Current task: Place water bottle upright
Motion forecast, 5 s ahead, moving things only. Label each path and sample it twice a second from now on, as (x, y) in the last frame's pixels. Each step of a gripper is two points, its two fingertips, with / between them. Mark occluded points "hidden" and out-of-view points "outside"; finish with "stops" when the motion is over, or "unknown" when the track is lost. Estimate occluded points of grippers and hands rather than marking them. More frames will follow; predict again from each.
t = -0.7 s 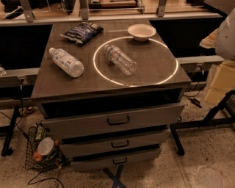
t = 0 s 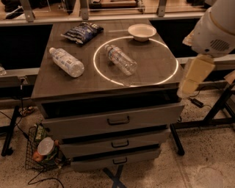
clear plastic water bottle: (121, 60) (121, 60) (121, 60) (121, 60) (121, 60) (122, 60) (121, 56) (119, 41) (123, 28) (132, 20) (135, 21)
robot gripper: (181, 95)/(183, 43) (152, 82)/(160, 42) (122, 69)/(137, 42) (102, 61)/(122, 42) (99, 63)/(124, 43) (109, 63)/(125, 50) (109, 57)/(120, 48) (107, 41)/(116, 33) (112, 28)/(120, 20) (122, 20)/(128, 11) (126, 21)/(131, 10)

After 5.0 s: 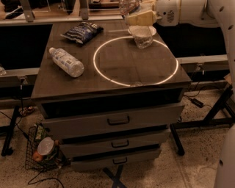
clear plastic water bottle: (135, 21) (140, 20) (149, 22) (157, 27) (159, 35) (160, 38) (161, 41) stops
robot gripper: (126, 21)/(131, 10) (133, 20)/(137, 9) (143, 23)/(147, 12) (152, 29)/(157, 18) (155, 37)/(162, 26) (156, 41)/(163, 30) (157, 44)/(164, 33) (157, 49)/(166, 31) (158, 54)/(168, 29) (162, 57)/(174, 26) (187, 50)/(201, 13)

